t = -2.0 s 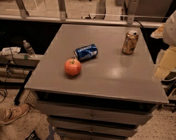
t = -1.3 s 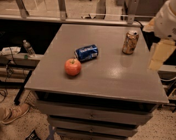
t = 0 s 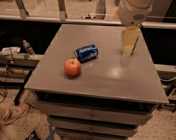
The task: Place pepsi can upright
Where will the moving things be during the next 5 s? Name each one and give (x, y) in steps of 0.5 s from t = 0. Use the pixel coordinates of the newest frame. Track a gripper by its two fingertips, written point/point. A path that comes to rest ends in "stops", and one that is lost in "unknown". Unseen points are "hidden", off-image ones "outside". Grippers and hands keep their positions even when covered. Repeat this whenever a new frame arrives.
blue pepsi can: (86, 53) (86, 53) (86, 53) (86, 53) (86, 53) (86, 53) (86, 53) (86, 52) (87, 48) (87, 43) (86, 41)
robot gripper: (126, 56)/(113, 18) (111, 54)/(96, 23) (100, 53)/(83, 27) (93, 59)/(77, 35) (89, 64)/(73, 42) (88, 65)/(75, 45) (87, 66)/(76, 48) (85, 62)/(78, 49) (84, 57)/(78, 44) (83, 52)/(78, 39) (81, 49)/(77, 35)

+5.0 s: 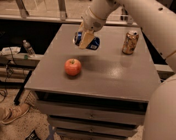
blue pepsi can: (86, 41) (88, 42) (92, 44) (97, 47) (100, 46) (102, 43) (102, 43) (101, 45) (101, 46) stops
robot gripper: (81, 49)/(77, 35) (82, 49)/(79, 36) (84, 50)/(84, 36) (88, 51)/(91, 38) (91, 49)/(95, 36) (93, 45)/(99, 33) (93, 44)/(100, 33) (92, 45)/(100, 35) (92, 45)/(101, 36) stops

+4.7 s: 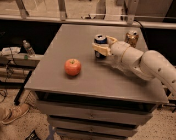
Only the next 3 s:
robot gripper: (92, 45)/(102, 37) (92, 45)/(101, 37) (91, 45)/(101, 36) (89, 47)/(104, 36) (86, 54)/(110, 33) (93, 53)/(118, 32) (101, 52)/(128, 30)

